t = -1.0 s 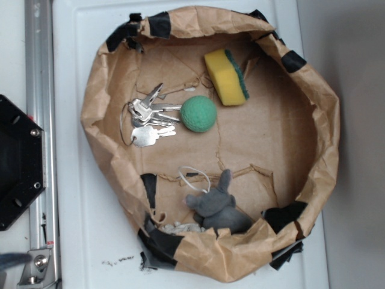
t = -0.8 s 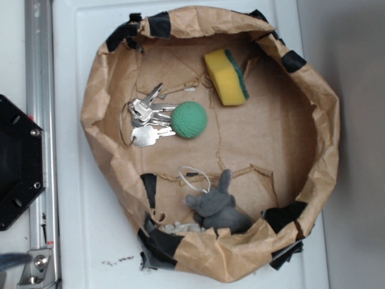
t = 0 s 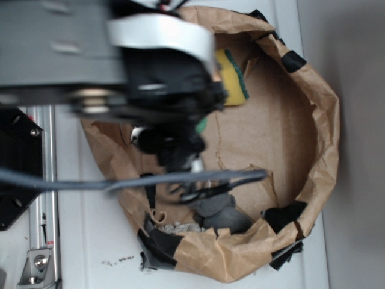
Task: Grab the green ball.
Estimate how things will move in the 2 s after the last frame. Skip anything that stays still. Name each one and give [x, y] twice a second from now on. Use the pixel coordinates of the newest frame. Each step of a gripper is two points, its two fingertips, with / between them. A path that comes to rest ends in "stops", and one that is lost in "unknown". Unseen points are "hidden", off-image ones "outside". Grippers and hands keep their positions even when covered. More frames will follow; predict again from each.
green ball: [189, 120] [189, 120] hidden hidden [212, 111]
robot's right gripper: [173, 96]/[187, 167] [203, 114]/[200, 166] [200, 113]/[190, 148] [213, 115]/[207, 150] [229, 112]/[224, 153]

